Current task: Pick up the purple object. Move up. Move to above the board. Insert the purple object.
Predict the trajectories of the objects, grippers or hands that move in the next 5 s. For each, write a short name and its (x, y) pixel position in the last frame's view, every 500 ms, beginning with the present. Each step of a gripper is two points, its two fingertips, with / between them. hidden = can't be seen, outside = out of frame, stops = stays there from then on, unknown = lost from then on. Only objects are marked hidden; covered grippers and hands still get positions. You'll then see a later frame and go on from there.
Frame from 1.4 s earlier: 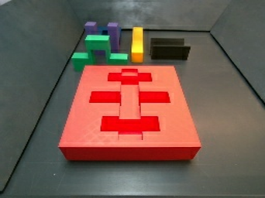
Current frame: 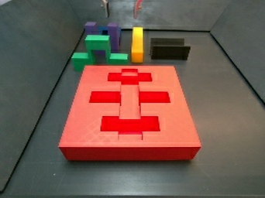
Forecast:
purple U-shaped block: (103, 40) (103, 40) (103, 40) (103, 39) (104, 38) (104, 35) (103, 30) (102, 13) hidden hidden hidden
gripper: (135, 17)/(108, 17) (129, 29)/(104, 27) (127, 35)/(102, 33) (120, 35)/(109, 34) (121, 34)/(110, 34) (121, 34)/(110, 34) (120, 34)/(109, 33) (120, 11)/(108, 11) outside outside outside

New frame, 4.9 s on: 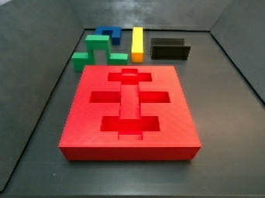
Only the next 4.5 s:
purple U-shaped block: hidden hidden (124, 17) (130, 68) (135, 95) (136, 99) (135, 102) (131, 104) (130, 109) (128, 113)
gripper: outside outside outside/(136, 0) (169, 62)/(143, 63) (171, 84)/(145, 86) (173, 92)/(148, 94) (171, 92)/(146, 94) (165, 95)/(140, 96) (162, 98)/(138, 98) (161, 109)/(138, 110)

